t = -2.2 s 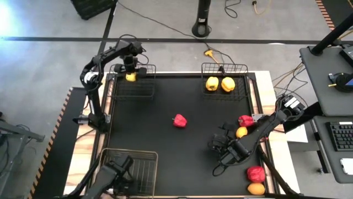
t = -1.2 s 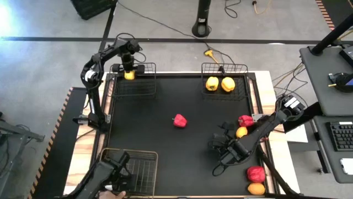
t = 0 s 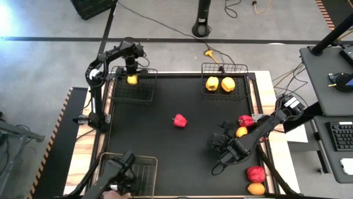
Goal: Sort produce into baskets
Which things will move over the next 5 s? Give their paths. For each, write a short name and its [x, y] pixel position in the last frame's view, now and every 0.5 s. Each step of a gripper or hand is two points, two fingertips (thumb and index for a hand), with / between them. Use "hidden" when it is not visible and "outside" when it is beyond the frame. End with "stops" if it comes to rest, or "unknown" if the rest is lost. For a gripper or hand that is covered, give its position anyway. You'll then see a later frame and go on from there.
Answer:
orange-yellow lemon: [242, 133] [242, 133] [242, 133] hidden hidden hidden hidden hidden hidden [240, 136] [216, 133]
left gripper: [127, 79]/[138, 80] [123, 80]/[141, 81] [121, 76]/[140, 77] [135, 86]/[147, 92] [153, 100]/[157, 113] [171, 112]/[169, 129] [186, 115]/[183, 132] [196, 119]/[194, 137] [196, 126]/[193, 142] [193, 132]/[189, 148] [178, 137]/[171, 152]
right gripper: [217, 125]/[208, 142] [217, 125]/[208, 142] [217, 125]/[208, 142] [224, 126]/[216, 142] [232, 127]/[226, 142] [240, 127]/[235, 142] [242, 127]/[239, 142] [243, 128]/[240, 143] [243, 130]/[242, 142] [239, 130]/[239, 141] [215, 128]/[216, 138]

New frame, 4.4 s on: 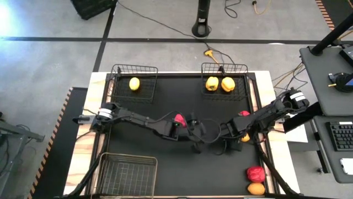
orange-yellow lemon: [244, 137] [221, 133] [197, 130] [186, 136] [180, 135] [183, 135] hidden hidden hidden [180, 132] [178, 127]
left gripper: [196, 130]/[192, 147] [181, 136]/[175, 151] [166, 141]/[157, 155] [165, 141]/[157, 155] [164, 141]/[156, 155] [177, 134]/[171, 150] [184, 129]/[180, 146] [183, 127]/[180, 144] [181, 128]/[179, 140] [181, 127]/[179, 138] [179, 122]/[177, 133]
right gripper: [244, 131]/[243, 142] [220, 128]/[221, 139] [196, 125]/[198, 136] [185, 131]/[187, 142] [179, 128]/[184, 143] [199, 128]/[200, 144] [209, 126]/[207, 143] stops

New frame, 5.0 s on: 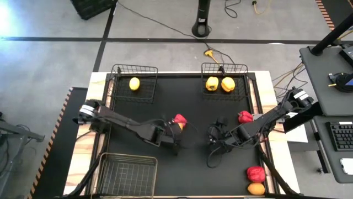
yellow lemon: [135, 83] [135, 83] [135, 83] [134, 83] [134, 83] [133, 83] [132, 85] [130, 86] [129, 86] stops
orange-yellow lemon: [178, 127] [150, 93] [138, 85] [137, 83] [135, 79] [134, 77] [133, 80] [135, 85] stops
left gripper: [179, 122]/[177, 133] [149, 89]/[154, 98] [134, 82]/[143, 87] [132, 80]/[142, 84] [131, 78]/[141, 82] [129, 76]/[140, 80] [128, 79]/[139, 82] [130, 84]/[140, 86] stops

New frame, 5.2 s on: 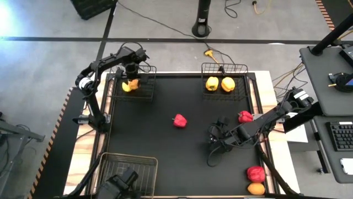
orange-yellow lemon: [133, 84] [139, 87] hidden [141, 90] stops
orange-yellow lemon: [256, 189] [256, 189] [256, 189] hidden hidden hidden hidden hidden [257, 186] [255, 183] [252, 182]
large red bell pepper: [256, 174] [256, 174] [256, 174] [256, 174] [256, 174] [255, 173] [254, 168] [254, 164] [253, 161] stops
left gripper: [127, 83]/[140, 84] [125, 81]/[142, 85] [153, 91]/[154, 107] [164, 152]/[154, 165] [177, 152]/[166, 167] [187, 152]/[175, 169] [187, 152]/[175, 169] [187, 153]/[175, 169] [186, 153]/[174, 170] stops
right gripper: [211, 124]/[208, 142] [211, 125]/[208, 143] [215, 138]/[214, 154] [223, 171]/[227, 187] [237, 176]/[240, 191] [247, 180]/[252, 194] [248, 180]/[254, 194] [248, 181]/[257, 193] [248, 180]/[259, 192] [249, 178]/[258, 189] [247, 177]/[256, 188]

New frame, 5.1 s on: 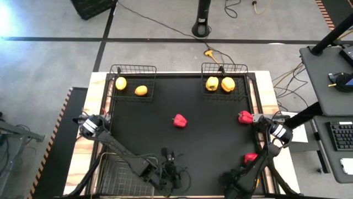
orange-yellow lemon: [252, 182] hidden [183, 151] [182, 142] [180, 144] [181, 145] [181, 147] [183, 147] hidden hidden hidden
left gripper: [184, 154]/[172, 171] [174, 164]/[159, 180] [170, 166]/[155, 181] [171, 162]/[157, 177] [180, 150]/[172, 166] [184, 143]/[175, 149] [186, 146]/[175, 149] [186, 144]/[178, 150] [185, 141]/[177, 147] [169, 118]/[163, 125] [149, 98]/[149, 104]
right gripper: [247, 177]/[255, 187] [209, 168]/[215, 179] [183, 145]/[182, 157] [184, 136]/[182, 149] [196, 142]/[192, 160] [203, 146]/[200, 163] [204, 143]/[200, 161] [204, 141]/[199, 159] [204, 140]/[200, 157] [204, 138]/[200, 155] [205, 137]/[200, 154]

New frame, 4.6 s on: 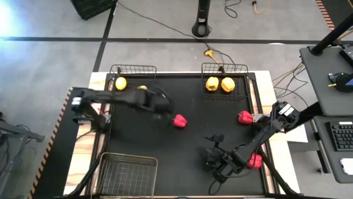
orange-yellow lemon: hidden hidden [127, 81] [128, 80] [129, 80] [131, 80] [132, 85] [133, 85] [134, 86] [133, 84] hidden
left gripper: [164, 109]/[158, 117] [143, 94]/[146, 99] [122, 79]/[133, 81] [123, 79]/[134, 81] [124, 80]/[135, 80] [125, 79]/[136, 80] [122, 78]/[141, 81] [115, 64]/[132, 68] [126, 68]/[143, 73] [129, 62]/[146, 67] [157, 80]/[163, 93]
right gripper: [205, 138]/[200, 155] [205, 137]/[200, 154] [206, 136]/[201, 153] [207, 136]/[201, 152] [208, 135]/[202, 151] [209, 133]/[203, 150] [209, 132]/[203, 148] [209, 131]/[203, 148] [210, 133]/[205, 150] stops
hand on the left: outside outside outside outside [124, 196]/[108, 193] [127, 195]/[108, 191] [125, 197]/[106, 193] [120, 195]/[104, 197] outside [145, 196]/[131, 197] outside

